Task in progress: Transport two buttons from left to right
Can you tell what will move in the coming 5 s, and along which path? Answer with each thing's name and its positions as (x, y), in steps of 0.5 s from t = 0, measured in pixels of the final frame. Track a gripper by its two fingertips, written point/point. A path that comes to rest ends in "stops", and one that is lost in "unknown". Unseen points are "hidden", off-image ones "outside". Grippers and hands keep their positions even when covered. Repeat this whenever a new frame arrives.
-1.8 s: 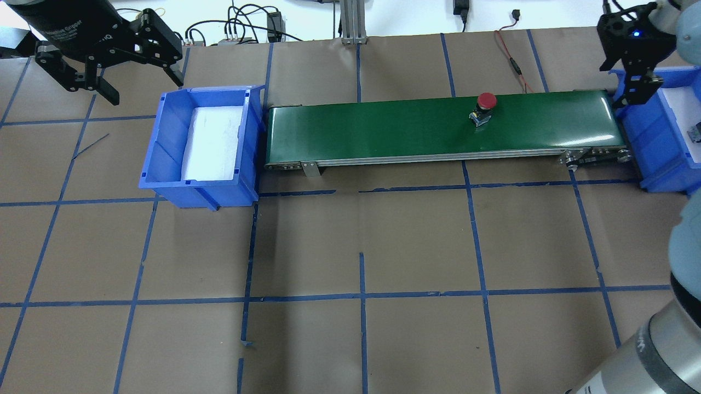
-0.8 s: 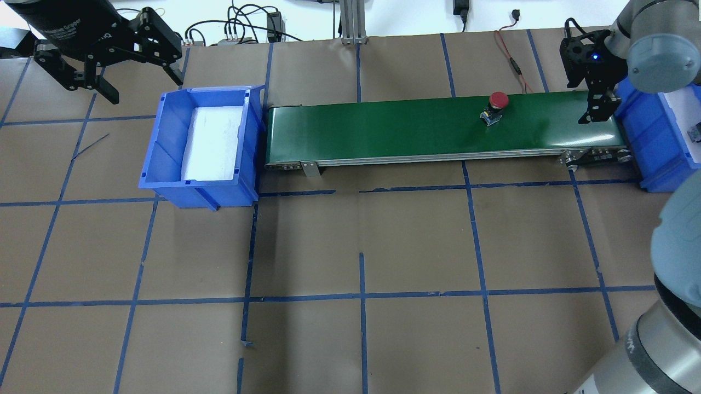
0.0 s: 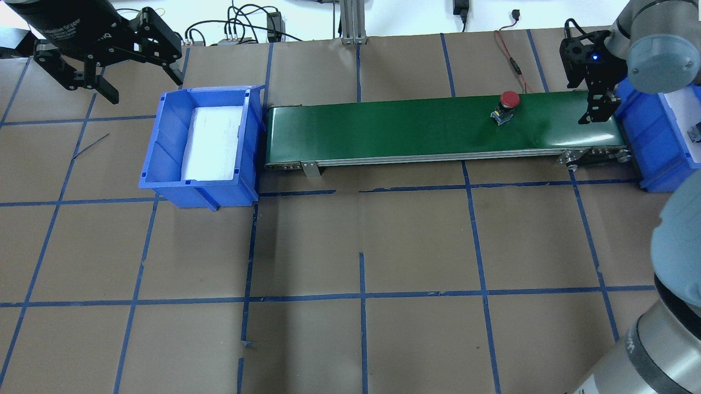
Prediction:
red-capped push button: (506, 107) (511, 107) (517, 107) (523, 107) (530, 106) (536, 105) (542, 105) (548, 104) (555, 104) (562, 104) (570, 105)

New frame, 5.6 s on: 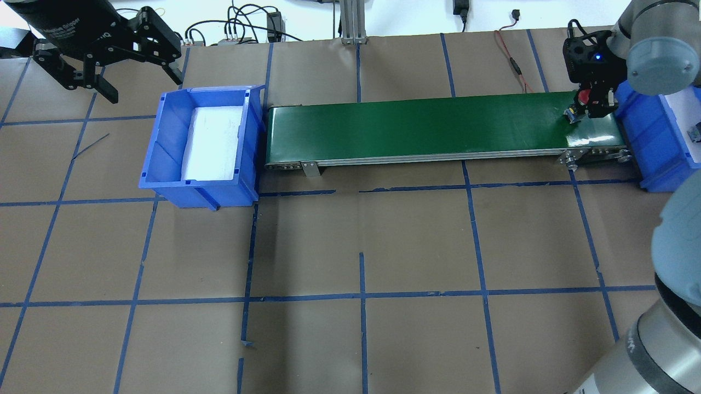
red-capped push button: (578, 106) (617, 81) (690, 74) (689, 98) (689, 116) (689, 120) (688, 123) (690, 127) stops
robot's right gripper: (582, 112)/(579, 99) (623, 83)/(620, 68) (695, 81)/(695, 66) (686, 109)/(685, 95) (685, 130)/(682, 118) (681, 135)/(678, 122) (678, 137)/(675, 124) (682, 138)/(676, 113) outside outside outside

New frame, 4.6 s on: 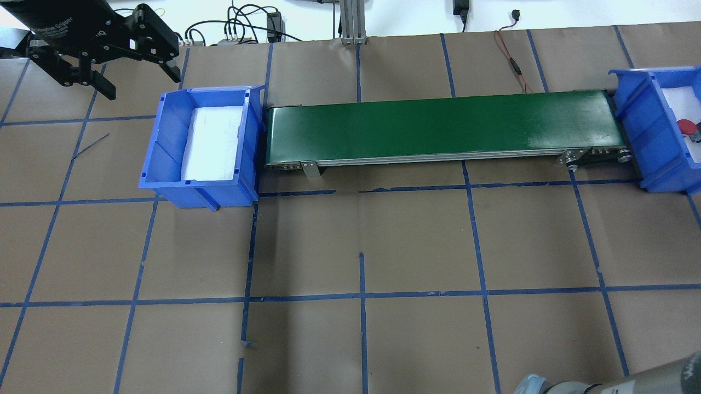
robot's left gripper: (117, 94)/(177, 77) (115, 94)/(174, 80) (111, 86)/(171, 71) (116, 83)/(175, 69) stops
robot's right gripper: outside outside outside (639, 106)/(666, 71) (534, 101)/(579, 74) (512, 91)/(568, 77) (500, 80)/(560, 81) (508, 80)/(570, 80) stops

